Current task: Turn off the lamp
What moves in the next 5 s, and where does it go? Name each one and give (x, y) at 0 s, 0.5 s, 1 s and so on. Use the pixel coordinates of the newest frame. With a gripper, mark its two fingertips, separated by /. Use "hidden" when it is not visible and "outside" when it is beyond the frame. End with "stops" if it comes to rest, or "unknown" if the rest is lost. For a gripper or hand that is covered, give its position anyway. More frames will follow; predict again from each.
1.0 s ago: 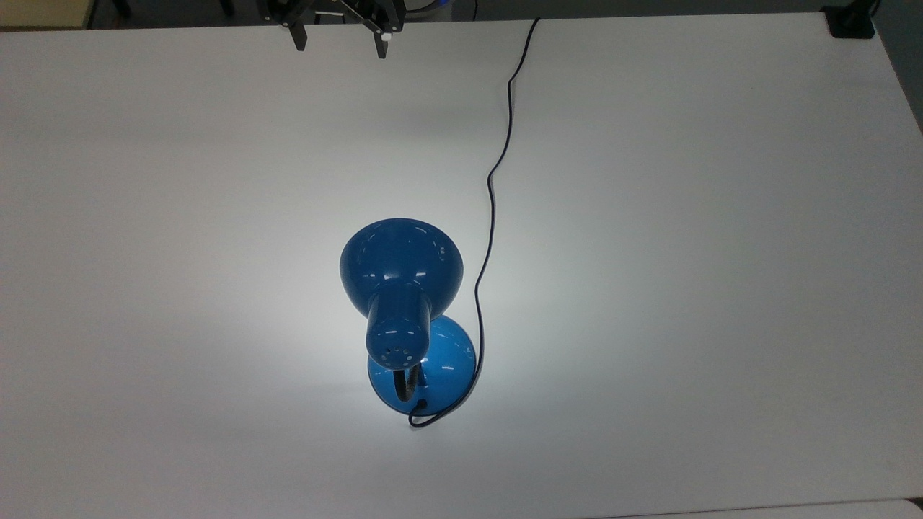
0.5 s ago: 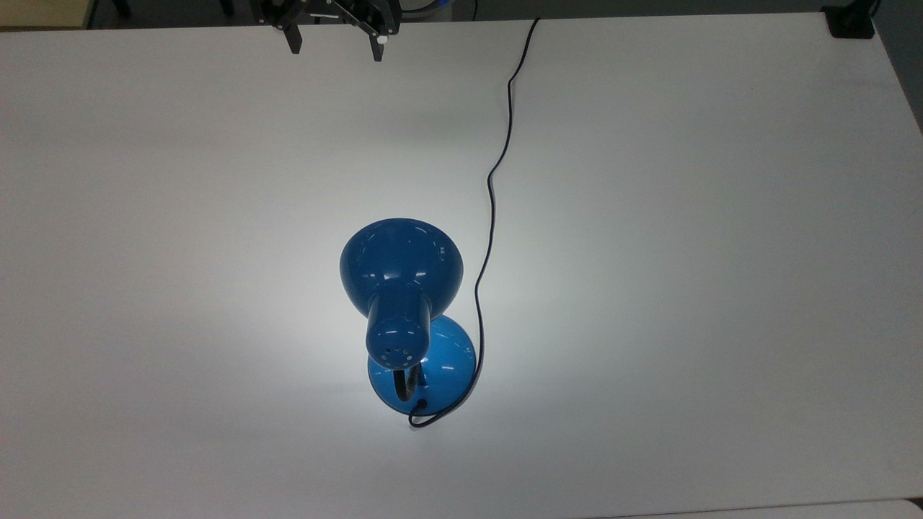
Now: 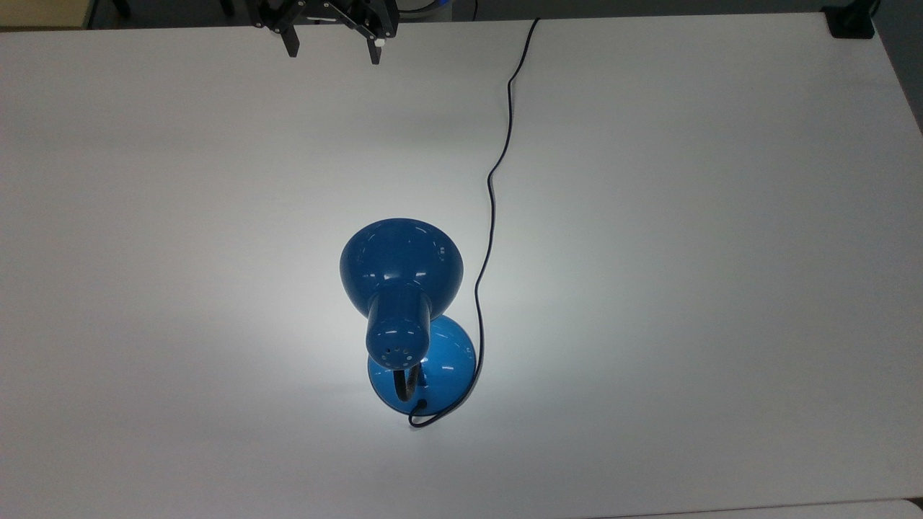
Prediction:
black robot gripper: (293, 55)/(375, 62) (305, 63)/(361, 66) (323, 68)/(338, 69) (322, 117)/(329, 117) (330, 201)/(336, 201) (390, 279)/(397, 279) (410, 312)/(418, 312) (423, 329)/(430, 329) (425, 331)/(432, 331) (422, 333)/(429, 333) (421, 341)/(428, 341)

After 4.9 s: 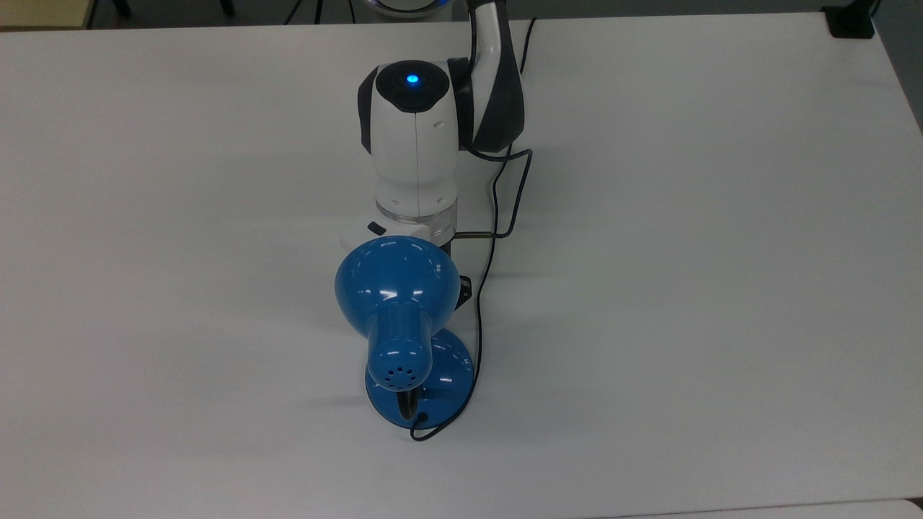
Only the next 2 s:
black robot gripper: (421, 342)/(428, 342) (420, 338)/(427, 338) (415, 331)/(422, 331) (393, 293)/(400, 293) (366, 238)/(374, 238)

